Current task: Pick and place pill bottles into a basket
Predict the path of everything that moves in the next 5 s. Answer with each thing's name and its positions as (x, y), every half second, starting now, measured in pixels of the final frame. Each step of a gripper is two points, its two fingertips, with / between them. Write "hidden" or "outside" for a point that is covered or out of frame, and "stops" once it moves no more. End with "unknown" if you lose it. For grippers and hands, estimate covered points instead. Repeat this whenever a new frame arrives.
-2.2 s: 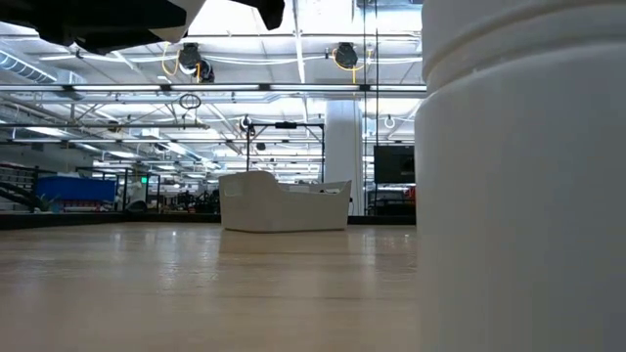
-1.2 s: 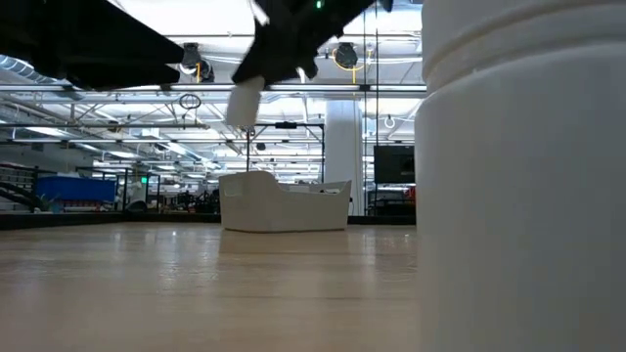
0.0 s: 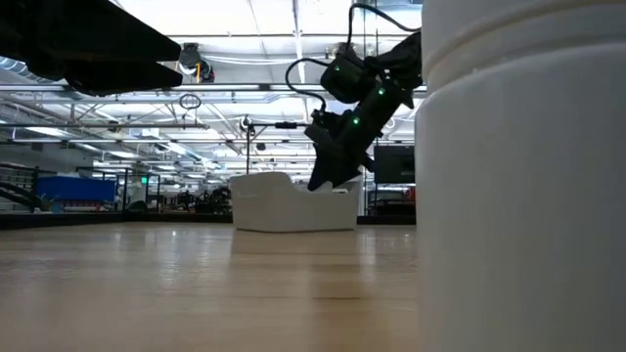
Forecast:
white pill bottle: (538, 181) (538, 181) (538, 181) (538, 181) (538, 181) (538, 181) (538, 181) (538, 181) (538, 181) (528, 181) (414, 182)
robot's left gripper: (184, 79)/(182, 56) (184, 79)/(181, 55) (184, 84)/(179, 61) (187, 88)/(184, 58) (187, 86)/(188, 47) (187, 87)/(187, 51) (189, 88)/(190, 53) (189, 89)/(190, 55) (194, 101)/(197, 71) stops
robot's right gripper: (313, 186)/(322, 188) (305, 182)/(317, 185) (286, 115)/(297, 127) outside outside outside/(382, 45) outside/(403, 69) outside/(404, 74) outside/(410, 107) outside/(430, 157) (436, 79)/(368, 140)

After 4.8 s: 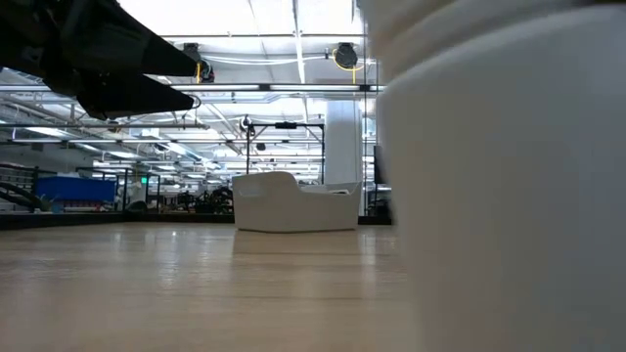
white pill bottle: (514, 181) (264, 184) (266, 185) (268, 185) (271, 186) (266, 184) (260, 178) (259, 143) (277, 112) (301, 153) (322, 173)
robot's left gripper: (195, 102)/(197, 72) (194, 106)/(195, 77) (193, 107)/(195, 78) (194, 108)/(196, 80) (194, 110)/(196, 84) (194, 110)/(196, 84) (194, 112)/(194, 86) stops
robot's right gripper: (521, 38)/(411, 122) (411, 125)/(371, 157) (369, 44)/(312, 136) outside/(252, 120) outside/(233, 129) (229, 88)/(218, 173) (203, 84)/(200, 139) (220, 92)/(219, 115) (251, 70)/(255, 77) (285, 137)/(292, 138) (310, 157)/(318, 157)

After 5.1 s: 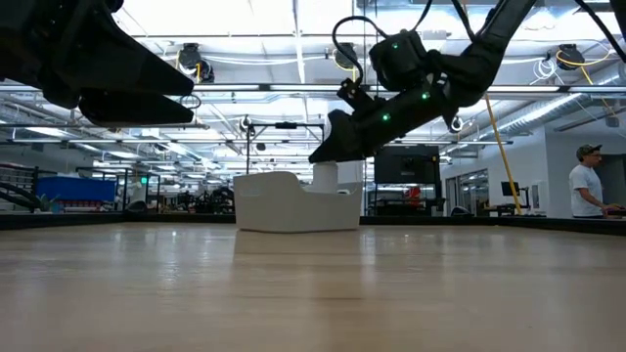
white pill bottle: (326, 176) (337, 193) (337, 197) (337, 199) hidden hidden hidden hidden hidden hidden hidden
robot's left gripper: (194, 115)/(194, 91) (194, 115)/(193, 91) (194, 115)/(193, 90) (194, 115)/(193, 90) (194, 116)/(191, 91) (203, 117)/(200, 86) (213, 129)/(208, 95) (220, 132)/(219, 101) (226, 135)/(231, 106) stops
robot's right gripper: (312, 158)/(319, 159) (325, 173)/(333, 173) (324, 172)/(333, 174) (323, 169)/(332, 171) (312, 142)/(317, 147) (341, 125)/(340, 132) (379, 155)/(376, 160) (457, 79)/(455, 105) outside/(569, 47) outside outside

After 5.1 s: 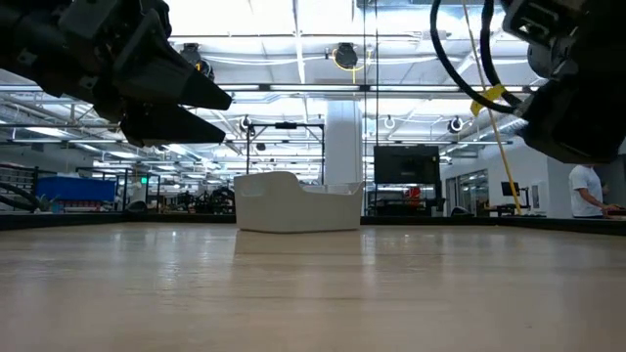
robot's right gripper: outside outside outside outside outside outside outside outside outside (532, 171)/(575, 231) (407, 160)/(428, 209)

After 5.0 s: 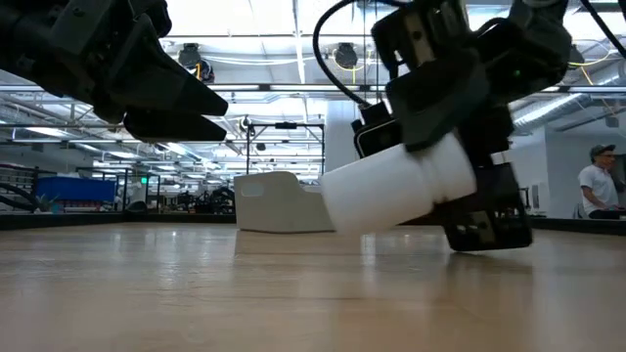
white pill bottle: (397, 185) (340, 149) (279, 86) (270, 90) (267, 87) (263, 83) (263, 83) (238, 67) (208, 46) (200, 16) (213, 19)
robot's left gripper: (227, 134)/(227, 112) (221, 144)/(189, 128) (227, 133)/(184, 110) (251, 121)/(220, 87) (253, 104)/(227, 71) (253, 100)/(234, 76) (250, 100)/(232, 78) (239, 84)/(211, 56) (213, 68)/(174, 33) (211, 34)/outside (206, 23)/(198, 2)
robot's right gripper: (407, 160)/(428, 209) (353, 145)/(369, 186) (287, 64)/(297, 108) (278, 65)/(290, 110) (271, 66)/(282, 108) (268, 63)/(277, 104) (267, 60)/(271, 113) (271, 37)/(262, 98) (275, 25)/(261, 90) (258, 68)/(244, 112) (237, 95)/(235, 122)

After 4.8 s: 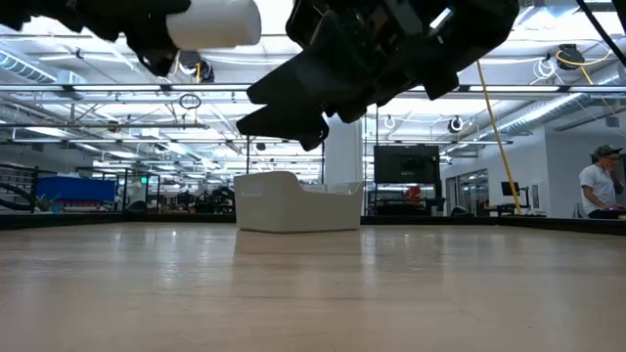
white pill bottle: (212, 22) (215, 14) (217, 14) (214, 10) (214, 7) (216, 6) (215, 11) (219, 58) (266, 112) (308, 142) (315, 164)
robot's left gripper: (208, 37)/(191, 12) (203, 25)/(200, 7) (205, 24)/(204, 7) (203, 14)/outside (199, 13)/outside (203, 14)/outside (203, 16)/outside (197, 49)/(189, 24) (186, 56)/(176, 35) (185, 58)/(174, 39) (183, 62)/(173, 43)
robot's right gripper: (250, 101)/(242, 129) (223, 45)/(227, 66) (255, 15)/(256, 40) (252, 7)/(252, 43) (247, 2)/(247, 39) outside/(236, 33) (235, 8)/(235, 26) (234, 54)/(236, 70) (290, 103)/(298, 109) (311, 130)/(319, 136) (318, 174)/(326, 178)

